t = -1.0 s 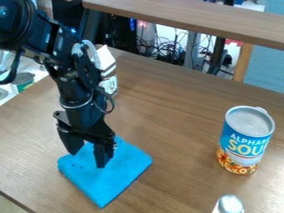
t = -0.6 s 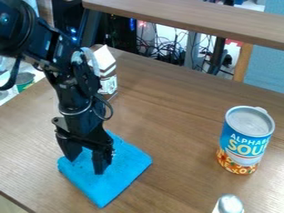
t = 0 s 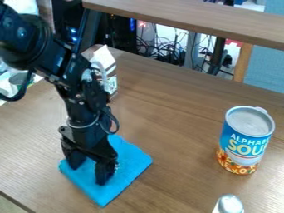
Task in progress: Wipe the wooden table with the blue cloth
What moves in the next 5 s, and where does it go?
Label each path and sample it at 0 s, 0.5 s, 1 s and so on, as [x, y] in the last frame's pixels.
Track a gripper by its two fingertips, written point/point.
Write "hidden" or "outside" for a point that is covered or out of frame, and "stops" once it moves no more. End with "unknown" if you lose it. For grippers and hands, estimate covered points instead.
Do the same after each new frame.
blue cloth: [106, 166] [120, 146] [134, 125] [149, 105] [146, 119] [138, 131] [130, 143] [141, 133] [164, 109] [161, 110] [129, 132]
black robot gripper: [74, 168]/[101, 184] [92, 148]/[117, 161] [109, 128]/[133, 139] [127, 108]/[150, 116] [122, 122]/[146, 133] [113, 133]/[137, 146] [104, 143]/[128, 159] [116, 134]/[140, 148] [142, 111]/[166, 121] [138, 113]/[161, 123] [103, 135]/[128, 147]

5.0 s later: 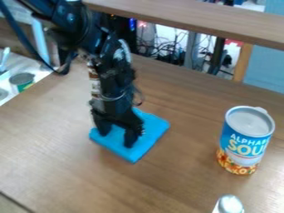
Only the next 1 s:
blue cloth: [129, 132] [105, 141] [67, 135]
black robot gripper: [103, 135]/[128, 147] [77, 144]/[102, 157] [38, 141]/[64, 150]

